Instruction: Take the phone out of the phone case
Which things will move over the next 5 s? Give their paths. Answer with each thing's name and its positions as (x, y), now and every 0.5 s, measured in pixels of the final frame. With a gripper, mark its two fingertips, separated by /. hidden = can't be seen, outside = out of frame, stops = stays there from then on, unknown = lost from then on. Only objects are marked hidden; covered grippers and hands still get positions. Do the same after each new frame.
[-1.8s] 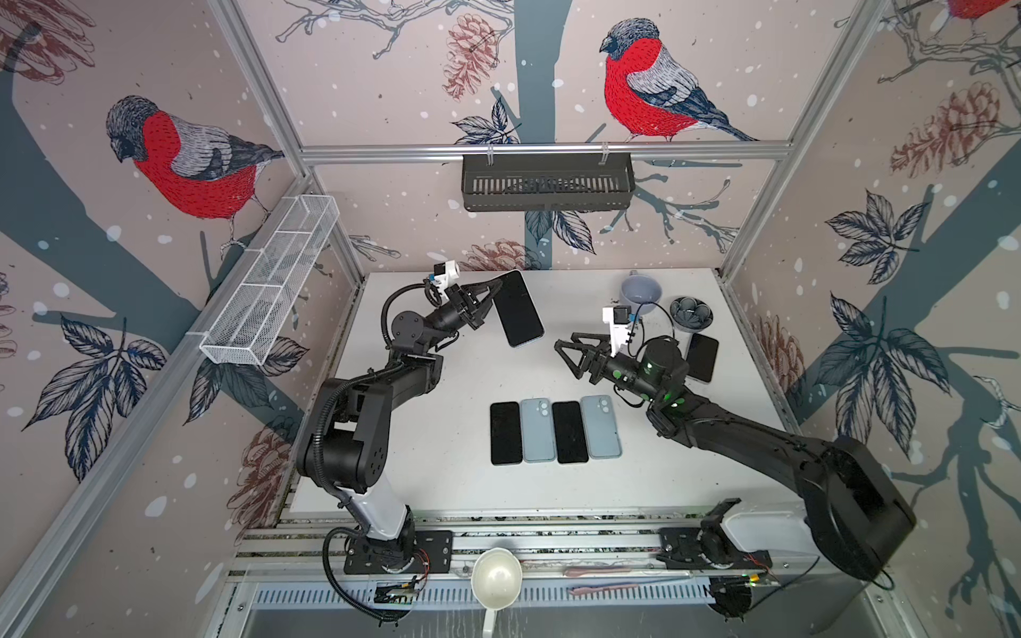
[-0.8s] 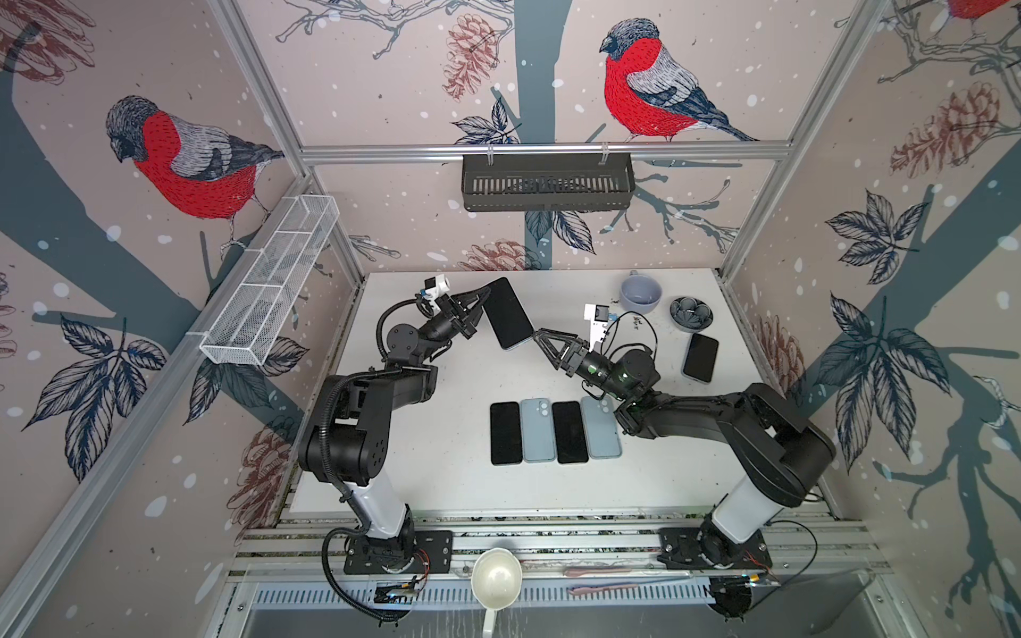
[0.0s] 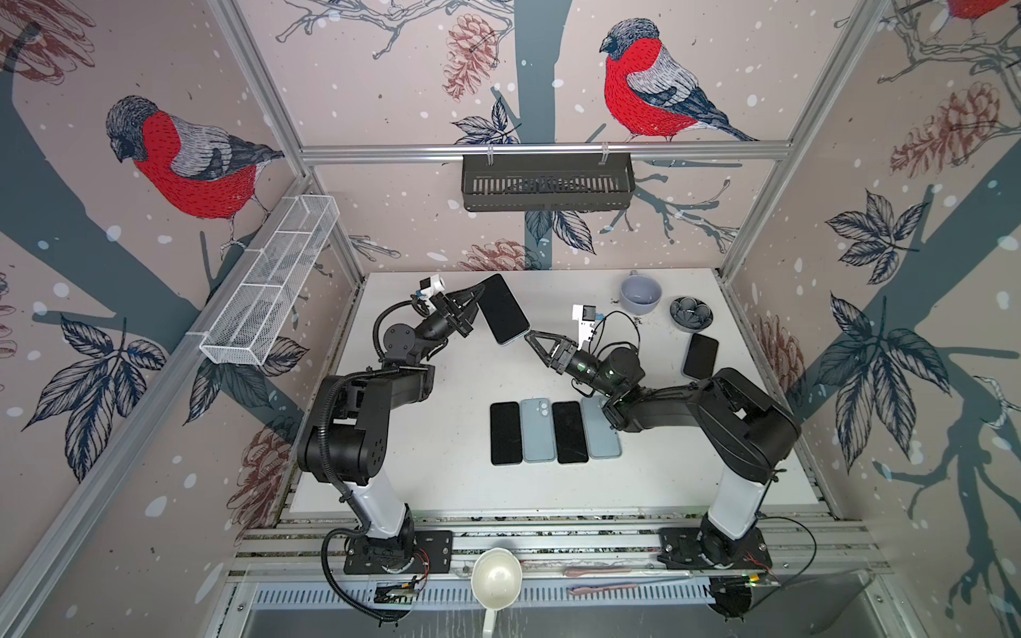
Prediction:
robot's left gripper: (485, 288)/(483, 286) (483, 287)/(481, 285) (484, 286)/(483, 284) (485, 284)/(483, 282) (486, 278)/(484, 276) (491, 281)/(489, 279) (499, 282)/(497, 280) (500, 281)/(499, 279) (501, 277)/(500, 275) (500, 274)/(498, 272) (497, 270)/(496, 268)

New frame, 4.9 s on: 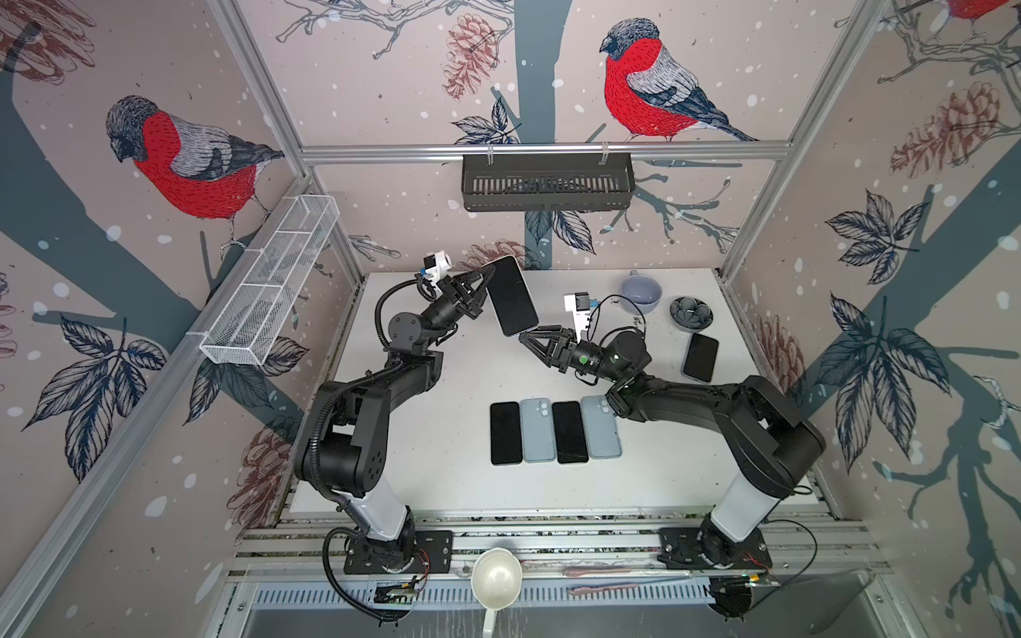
black phone: (510, 295) (515, 305) (520, 315) (537, 326) (572, 339) (581, 348) (584, 356) (579, 360) (574, 363) hidden hidden
light blue phone case: (510, 295) (515, 305) (520, 315) (537, 326) (572, 340) (581, 349) (584, 357) (580, 361) (578, 365) (575, 365) (567, 361)
robot's left gripper: (498, 271)/(496, 269) (510, 281)/(509, 280) (511, 286)/(510, 285) (523, 299)/(522, 297) (524, 305)/(536, 295) (552, 322)/(583, 341) (565, 362)/(589, 389) (572, 367)/(590, 391) (570, 363)/(585, 380) (577, 376)/(578, 377) (521, 356)/(523, 359)
robot's right gripper: (520, 335)/(522, 330) (522, 332)/(526, 331) (534, 334)/(537, 333) (550, 349)/(550, 349) (587, 359)/(588, 360) (601, 365)/(602, 366) (598, 371)/(599, 372) (594, 375)/(595, 376) (590, 381)/(591, 382) (589, 382)/(590, 383) (581, 379)/(582, 380)

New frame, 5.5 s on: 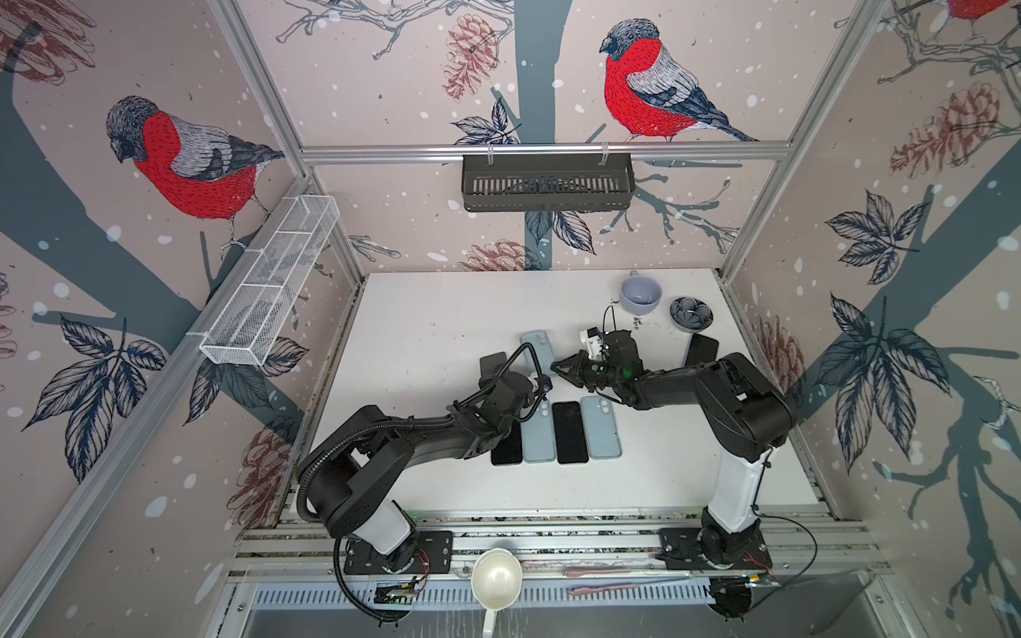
robot's left gripper: (502, 375)/(503, 378) (500, 363)/(510, 393) (489, 352)/(508, 384) (447, 335)/(490, 340) (445, 376)/(461, 372) (467, 382)/(468, 381) (479, 369)/(480, 368) (483, 369)/(483, 369) (466, 345)/(491, 340) (446, 349)/(479, 343) (463, 354)/(495, 350)
robot's right gripper: (551, 366)/(553, 368) (539, 368)/(548, 378) (543, 370)/(559, 383) (529, 357)/(551, 360) (526, 361)/(552, 361) (612, 336)/(643, 343) (689, 358)/(721, 380) (686, 355)/(720, 374) (681, 350)/(714, 366) (680, 353)/(708, 363) (674, 364)/(701, 372)

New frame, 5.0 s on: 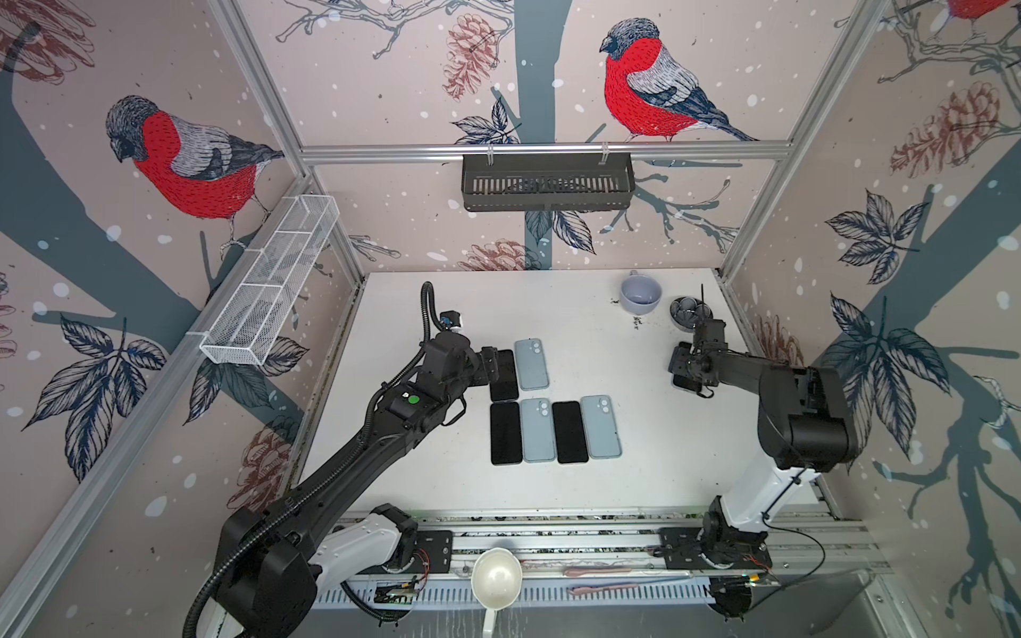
black phone with pale case: (689, 367) (665, 376) (621, 357) (598, 365) (598, 368) (567, 334) (559, 313) (565, 315) (568, 314) (570, 314) (566, 322)
robot's left gripper: (463, 354)/(495, 350) (523, 356)/(550, 353) (566, 358)/(588, 353) (577, 360)/(593, 356) (591, 352)/(594, 351) (545, 305)/(547, 304) (539, 296)/(540, 295) (543, 299)/(544, 298) stops
robot's right gripper: (674, 364)/(701, 372) (652, 375)/(679, 381) (608, 364)/(633, 360) (588, 376)/(611, 366) (588, 381)/(610, 370) (602, 345)/(629, 338) (592, 349)/(596, 344) (578, 351)/(578, 348) (575, 351)/(575, 351) (575, 351)/(575, 350) (577, 350)/(587, 337)

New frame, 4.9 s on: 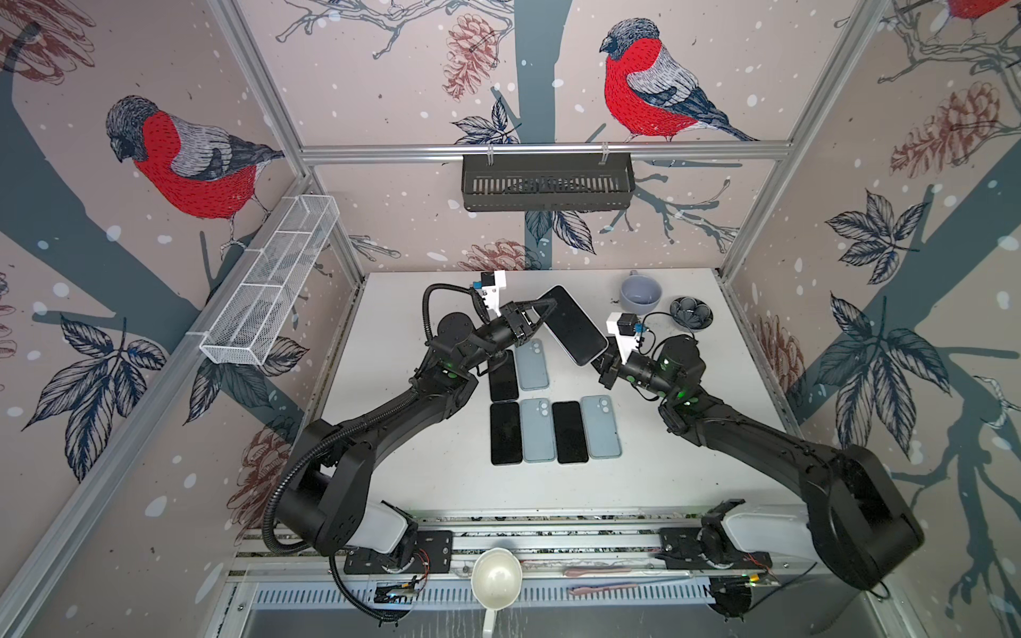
black phone with pale case: (573, 325) (535, 311) (521, 326) (524, 359) (529, 373) (532, 382) (534, 385) (534, 386) (534, 384) (532, 385) (526, 391)
robot's left gripper: (554, 302)/(554, 301) (525, 280)/(527, 280) (512, 295)/(515, 297) (520, 336)/(522, 340) (529, 353)/(530, 357) (535, 364)/(536, 368) (537, 367)/(537, 372) stops
robot's right gripper: (574, 343)/(577, 340) (596, 351)/(617, 331) (600, 326)/(633, 300) (601, 331)/(631, 298) (580, 377)/(592, 333) (561, 413)/(559, 375) (554, 413)/(551, 385) (555, 415)/(551, 388) (554, 414)/(550, 393) (551, 411)/(549, 402) (546, 417)/(545, 414)

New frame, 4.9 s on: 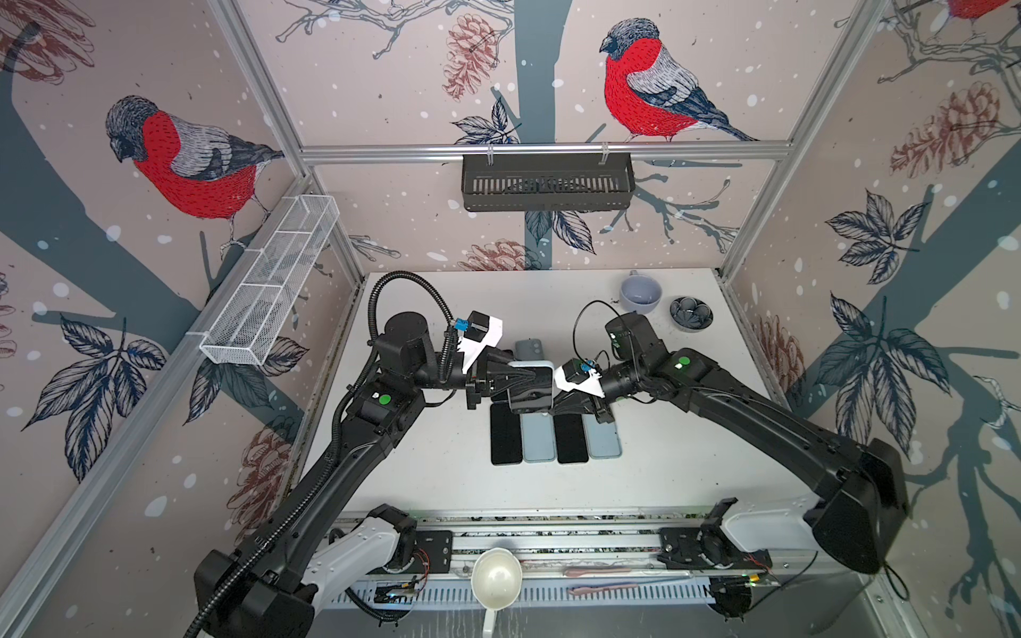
black phone with pale case: (530, 388) (514, 407) (518, 384) (515, 360) (517, 341) (534, 351) (544, 354) stops
robot's left gripper: (537, 370)/(537, 375) (539, 389)/(537, 394) (541, 365)/(542, 369) (528, 332)/(530, 334) (514, 305)/(515, 304) (524, 318)/(524, 316) (532, 322)/(532, 320) stops
robot's right gripper: (548, 414)/(547, 411) (536, 412)/(535, 411) (544, 402)/(545, 371) (562, 368)/(586, 327) (592, 343)/(619, 319) (590, 366)/(609, 357) (575, 390)/(585, 377) stops

